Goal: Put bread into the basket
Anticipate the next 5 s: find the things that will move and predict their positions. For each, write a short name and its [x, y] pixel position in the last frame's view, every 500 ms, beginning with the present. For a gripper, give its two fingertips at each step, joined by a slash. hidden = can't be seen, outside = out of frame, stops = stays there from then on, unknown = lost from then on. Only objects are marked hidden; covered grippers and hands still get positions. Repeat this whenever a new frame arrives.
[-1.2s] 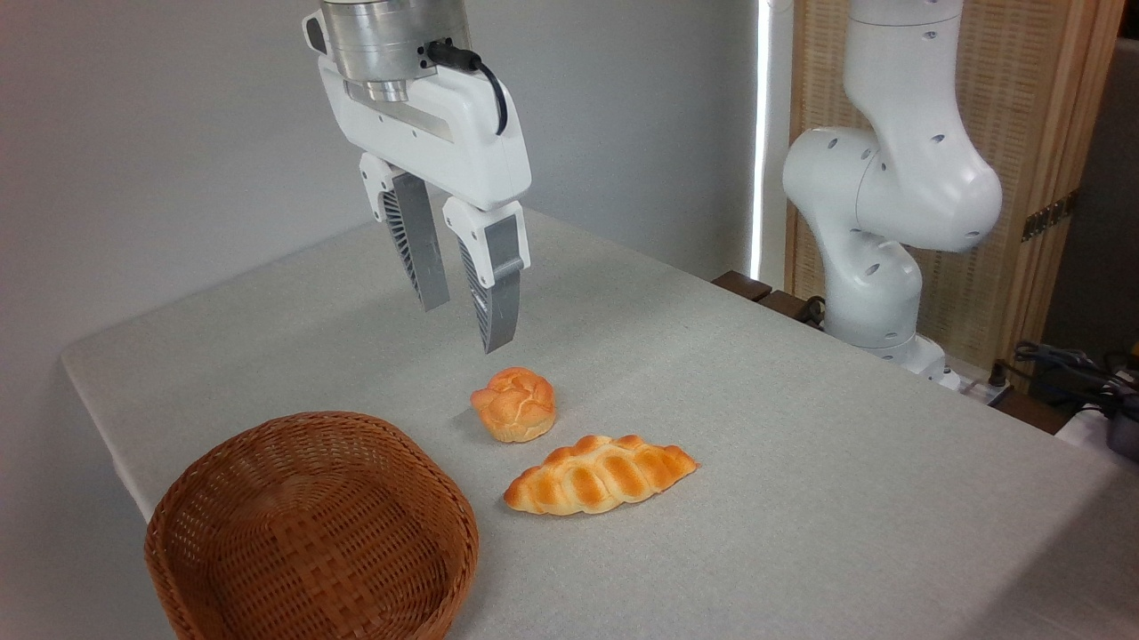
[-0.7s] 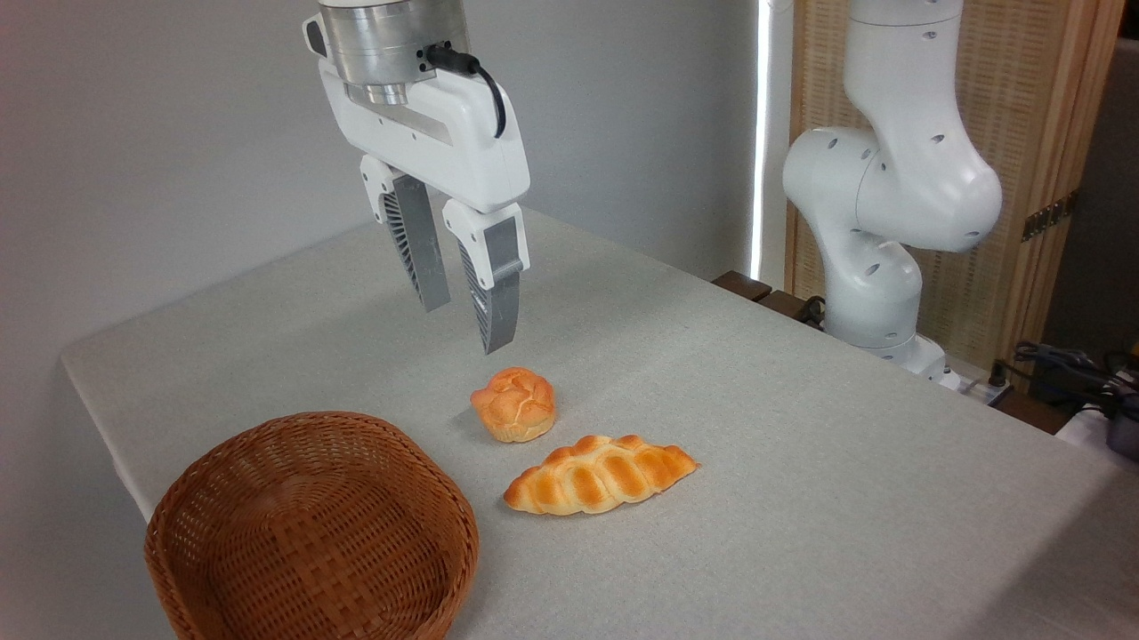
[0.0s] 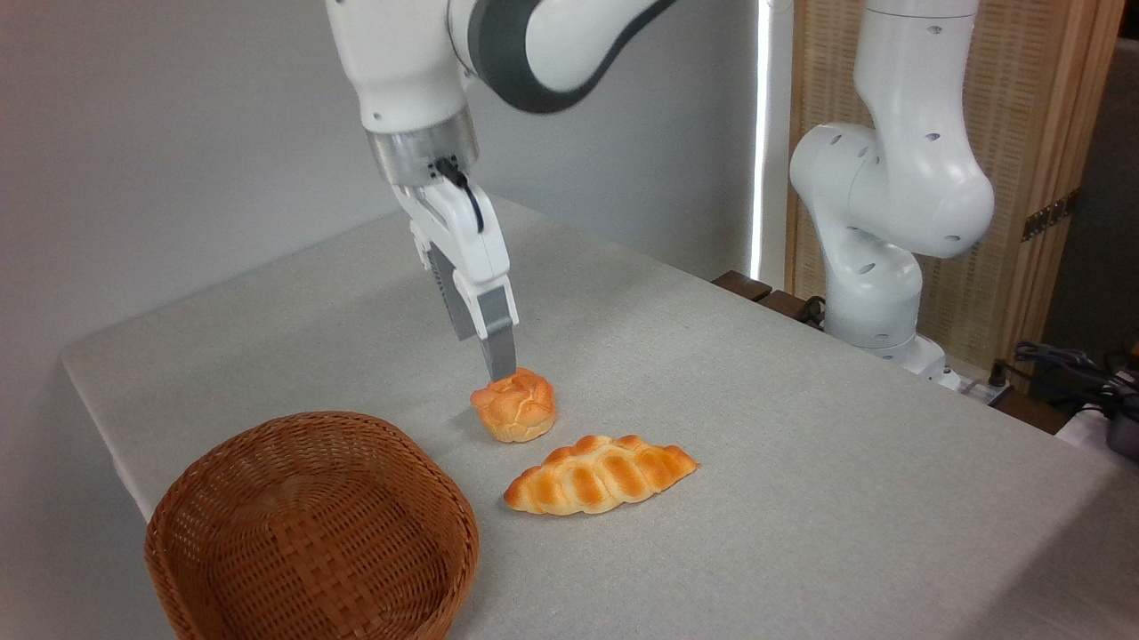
round bread roll: [514, 405] [517, 407] [518, 407] [497, 378] [394, 372] [302, 457] [279, 496] [280, 503] stops
robot gripper: [470, 336]/[504, 382] [494, 371]/[524, 411] [509, 388]/[532, 417] [492, 362]/[509, 384] [393, 352]/[411, 375] [308, 437]/[314, 464] [289, 447]/[290, 485] [342, 382]/[368, 421] [409, 304]/[468, 341] [416, 308]/[482, 345] [413, 302]/[479, 339]

